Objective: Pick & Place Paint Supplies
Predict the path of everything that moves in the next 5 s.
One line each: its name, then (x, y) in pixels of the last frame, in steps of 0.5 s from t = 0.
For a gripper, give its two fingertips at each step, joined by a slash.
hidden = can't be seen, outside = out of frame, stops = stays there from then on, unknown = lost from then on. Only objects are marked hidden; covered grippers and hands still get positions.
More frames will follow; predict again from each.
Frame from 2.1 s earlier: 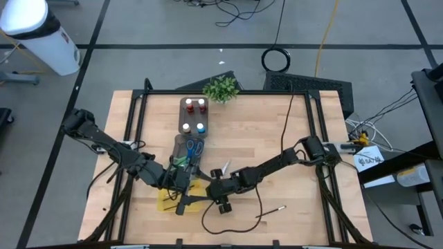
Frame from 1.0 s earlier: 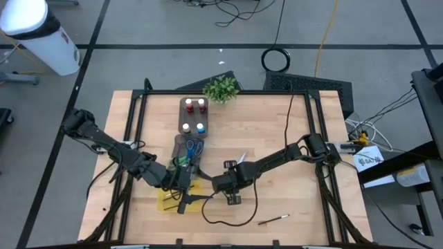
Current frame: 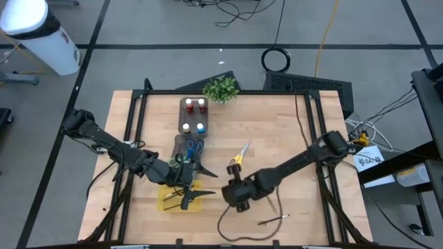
yellow-handled scissors: (239, 157) (241, 155) hidden (240, 154) (241, 155) (248, 160) stops
thin dark paintbrush: (269, 199) (278, 193) (282, 188) (283, 184) stops
robot's left gripper: (218, 177)/(216, 193) (218, 177)/(215, 192) (218, 175)/(216, 191) (219, 173)/(217, 189) (218, 173)/(216, 188) (218, 174)/(217, 189) (223, 171)/(223, 186) (224, 168)/(224, 182) (225, 169)/(226, 182) (239, 162)/(242, 173) (240, 156)/(244, 167)
robot's right gripper: (228, 184)/(228, 184) (232, 174)/(232, 173) (235, 164)/(231, 158) (238, 160)/(238, 159) (236, 159)/(236, 158) (252, 150)/(252, 150) (269, 151)/(269, 151) stops

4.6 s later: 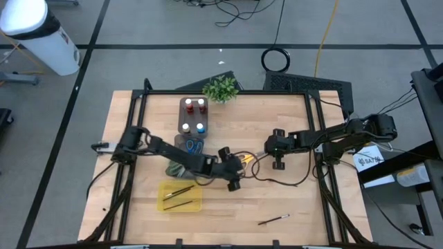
yellow-handled scissors: (247, 159) (248, 158) (249, 158) (248, 156) (247, 165) (246, 179) (247, 178) (249, 179) (252, 182) (248, 182) (243, 182)
paintbrush with silver ferrule: (273, 219) (273, 219) (273, 219) (273, 219) (273, 219) (275, 222) (278, 227) stops
thin dark paintbrush: (283, 183) (283, 183) (283, 183) (283, 183) (281, 188) (276, 198) (274, 203) stops
robot's left gripper: (240, 161)/(244, 172) (239, 155)/(243, 166) (238, 158)/(241, 167) (237, 161)/(237, 162) (237, 161)/(237, 162) (234, 158)/(234, 158) (235, 181)/(236, 182) (234, 181)/(234, 182) (234, 182)/(234, 182) (236, 179)/(236, 180) (240, 179)/(241, 183)
robot's right gripper: (270, 151)/(270, 151) (270, 151)/(270, 151) (270, 151)/(270, 151) (270, 151)/(270, 151) (263, 148)/(263, 148) (261, 146)/(261, 146) (257, 167)/(258, 163) (260, 180)/(264, 176) (262, 183)/(263, 180) (260, 184)/(260, 183) (254, 184)/(254, 183)

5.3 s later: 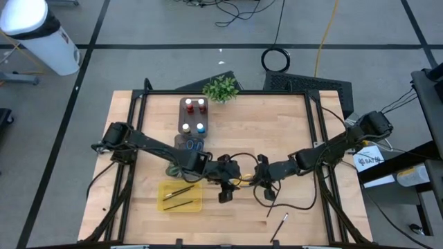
yellow-handled scissors: (239, 181) (230, 181) (221, 181) (191, 152) (189, 147) (194, 150) stops
paintbrush with silver ferrule: (279, 228) (279, 228) (279, 228) (279, 228) (279, 228) (279, 228) (279, 228) (279, 228) (275, 226) (267, 221) (259, 216)
robot's left gripper: (239, 178)/(240, 188) (235, 177)/(236, 187) (222, 181)/(222, 183) (195, 154)/(196, 155) (194, 149)/(195, 149) (194, 148)/(200, 153) (193, 147)/(197, 157) (193, 150)/(195, 160) (194, 147)/(196, 157) stops
robot's right gripper: (249, 184)/(248, 183) (247, 185)/(247, 184) (245, 189)/(244, 182) (245, 189)/(243, 180) (243, 186)/(242, 178) (243, 186)/(241, 178) (243, 191)/(240, 183) (285, 239)/(284, 238) (278, 231)/(278, 231) (259, 209)/(259, 209) (269, 223)/(269, 223)

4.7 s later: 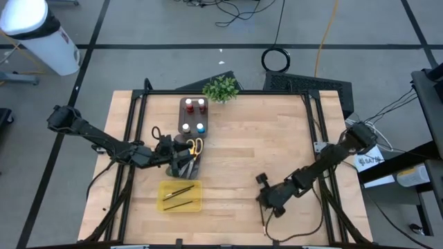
paintbrush with silver ferrule: (263, 219) (257, 214) (250, 210) (245, 203) (243, 194) (240, 184) (239, 180) (238, 178) (237, 178) (233, 181) (233, 181)
robot's left gripper: (194, 146)/(197, 155) (194, 146)/(197, 155) (194, 146)/(197, 155) (194, 146)/(197, 156) (199, 162)/(200, 174) (221, 179)/(224, 190) (221, 179)/(222, 180) (221, 179)/(221, 180) (221, 181)/(221, 181) (227, 194)/(227, 194) (226, 188)/(226, 188)
robot's right gripper: (256, 202)/(256, 202) (267, 226)/(267, 226) (251, 227)/(251, 227) (239, 207)/(239, 207) (235, 196)/(235, 196) (239, 182)/(239, 182) (244, 174)/(244, 174) stops

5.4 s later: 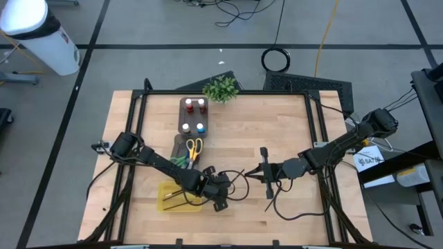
paintbrush with silver ferrule: (233, 181) (233, 182) (232, 182) (232, 182) (234, 179) (237, 178) (239, 189) (239, 192) (238, 192) (236, 190) (235, 187)
robot's left gripper: (225, 188)/(226, 188) (225, 190)/(225, 190) (226, 190)/(226, 190) (226, 189)/(226, 190) (225, 186)/(225, 187) (225, 185)/(225, 187) (227, 179)/(227, 180) stops
robot's right gripper: (244, 174)/(244, 174) (244, 174)/(244, 174) (243, 178)/(243, 178) (229, 200)/(229, 200) (239, 187)/(239, 187) (246, 189)/(246, 189) (257, 200)/(257, 200) (257, 194)/(257, 194) (259, 193)/(259, 193) (257, 189)/(257, 189) (254, 186)/(254, 186)

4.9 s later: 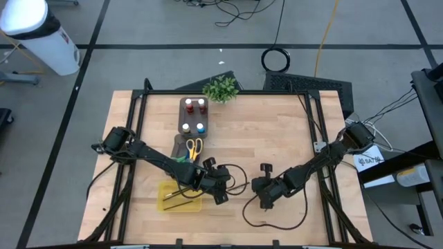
robot's left gripper: (228, 178)/(228, 180) (228, 178)/(228, 180) (228, 178)/(228, 180) (228, 178)/(228, 180) (228, 178)/(228, 180) (228, 178)/(228, 180) (228, 178)/(228, 180) (228, 179)/(228, 180) (232, 181)/(234, 191) (232, 178)/(234, 189) (234, 186)/(235, 187)

